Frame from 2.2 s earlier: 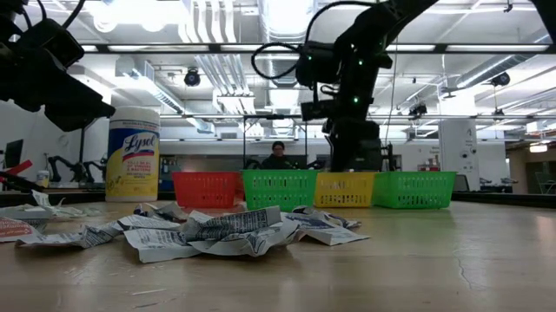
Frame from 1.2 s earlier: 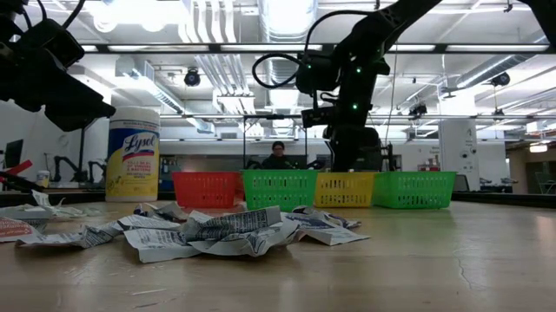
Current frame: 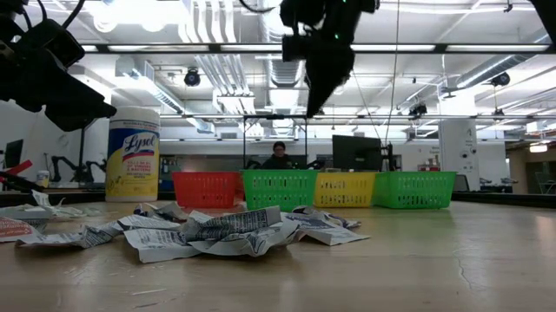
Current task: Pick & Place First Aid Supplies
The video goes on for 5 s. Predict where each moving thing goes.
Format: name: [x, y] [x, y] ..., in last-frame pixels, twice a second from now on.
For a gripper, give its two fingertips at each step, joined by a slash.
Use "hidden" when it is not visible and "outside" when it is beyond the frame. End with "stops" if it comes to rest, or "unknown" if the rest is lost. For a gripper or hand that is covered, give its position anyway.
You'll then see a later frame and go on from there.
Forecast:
robot's right gripper: [308, 118]/[308, 118] [304, 89]/[304, 89] [309, 65]/[309, 65] [316, 50]/[316, 50] [312, 41]/[312, 41] [314, 38]/[314, 38] [315, 41]/[315, 42] [314, 62]/[314, 74] [316, 89]/[316, 98] [337, 135]/[337, 142] [324, 142]/[326, 148]

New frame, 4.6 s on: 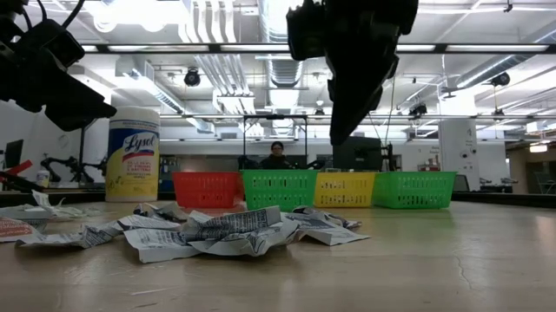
small white and blue packet: [311, 215] [311, 215] [311, 215] [311, 215] [311, 215] [311, 215] [311, 215] [312, 216] [313, 217] [280, 178] [248, 140]
robot's right gripper: [335, 138]/[335, 144] [329, 147]/[330, 153] [317, 156]/[320, 163] [299, 177]/[305, 181] [304, 197]/[309, 199] [298, 197]/[305, 199] [299, 204]/[305, 205] [310, 217]/[316, 217] [308, 215]/[313, 216] [308, 211]/[309, 212] [256, 148]/[256, 148]

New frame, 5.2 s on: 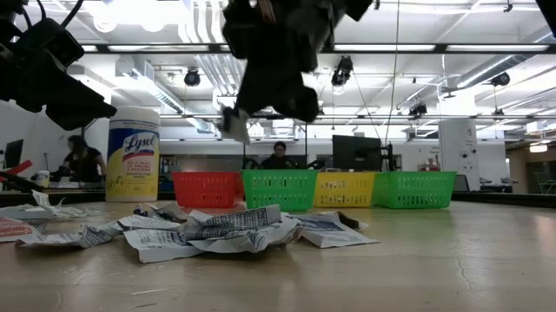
small white and blue packet: [235, 125] [227, 60] [264, 56] [299, 98] [314, 130] [328, 162] hidden hidden hidden hidden hidden
robot's left gripper: [107, 114]/[98, 107] [107, 115]/[98, 107] [107, 115]/[98, 106] [107, 115]/[98, 106] [112, 115]/[104, 108] [113, 115]/[106, 108] [113, 115]/[106, 108] [113, 115]/[106, 107] [113, 115]/[107, 105] stops
robot's right gripper: [236, 114]/[236, 114] [222, 34]/[222, 34] [273, 45]/[273, 45] [306, 106]/[306, 106] [321, 147]/[321, 147] [334, 176]/[334, 176] [328, 175]/[328, 175] [329, 175]/[330, 175] [332, 176]/[331, 175] [340, 183]/[336, 183] [339, 181]/[334, 182]

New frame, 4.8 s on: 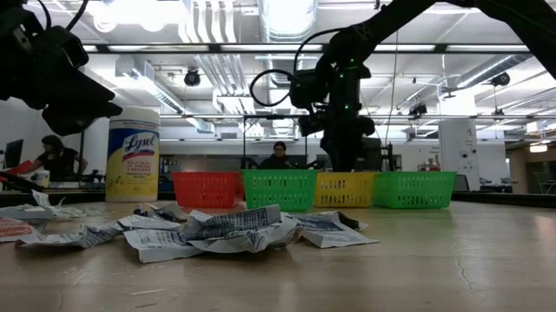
robot's right gripper: [341, 183]/[337, 183] [325, 175]/[322, 175] [329, 176]/[326, 175] [333, 147]/[332, 156] [339, 98]/[330, 115] [323, 45]/[306, 73] [229, 16]/[229, 49] [189, 100]/[194, 117] [188, 179]/[189, 184] [194, 211]/[193, 207] [193, 213]/[190, 205]

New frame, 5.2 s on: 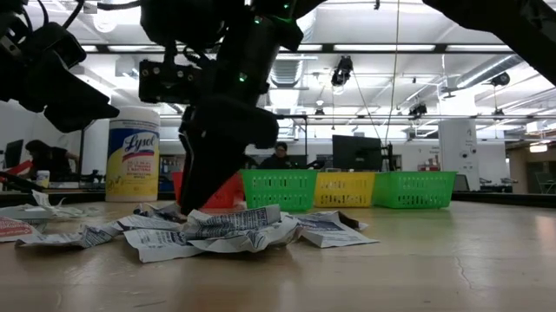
flat white sachet: [169, 212] [169, 212] [170, 213] [184, 216] [216, 198] [235, 114] [256, 65] [290, 69] [301, 86] [307, 101] [318, 116]
robot's right gripper: [185, 211]/[182, 203] [186, 226]/[181, 215] [185, 225]/[182, 219] [189, 224]/[189, 223] [221, 200]/[221, 200] [240, 100]/[240, 100] [256, 49]/[256, 49] [294, 65]/[294, 65] [300, 85]/[300, 85] [307, 101]/[307, 101] [314, 117]/[314, 117]

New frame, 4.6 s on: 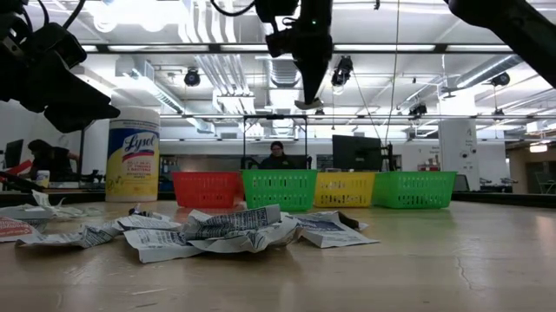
flat white sachet: [308, 104] [321, 119] [333, 135] [341, 144] hidden hidden hidden hidden hidden hidden hidden
robot's right gripper: [308, 103]/[308, 103] [314, 125]/[314, 125] [324, 149]/[324, 149] [347, 149]/[347, 149] [334, 166]/[334, 166] [334, 173]/[334, 173] [330, 173]/[330, 173] [320, 155]/[321, 155] [306, 101]/[307, 104] [311, 76]/[311, 81] [331, 56]/[330, 63]

